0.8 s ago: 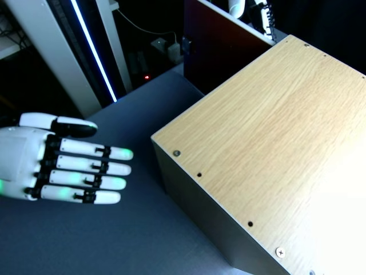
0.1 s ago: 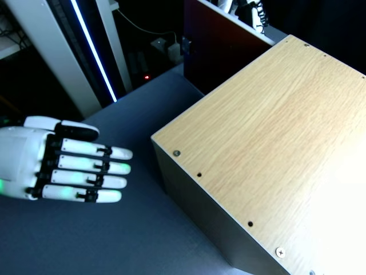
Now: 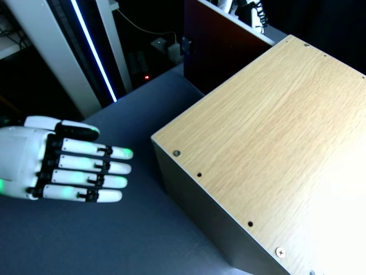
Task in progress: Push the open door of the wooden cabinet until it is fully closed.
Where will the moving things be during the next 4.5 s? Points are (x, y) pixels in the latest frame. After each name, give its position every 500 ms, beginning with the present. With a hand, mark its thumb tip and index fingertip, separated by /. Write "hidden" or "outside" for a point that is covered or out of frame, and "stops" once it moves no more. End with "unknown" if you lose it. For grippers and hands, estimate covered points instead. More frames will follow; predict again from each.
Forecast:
reddish-brown cabinet door: (223, 62) (212, 69) (206, 76) (204, 87) (201, 98) (200, 104) hidden hidden hidden hidden
right robot hand: (221, 18)/(258, 38) (209, 27)/(245, 46) (201, 36)/(234, 52) (197, 43)/(228, 59) (193, 50)/(222, 65) (192, 56)/(221, 71) (194, 60)/(228, 76) (197, 60)/(231, 75) (200, 60)/(234, 74) (202, 60)/(237, 73)

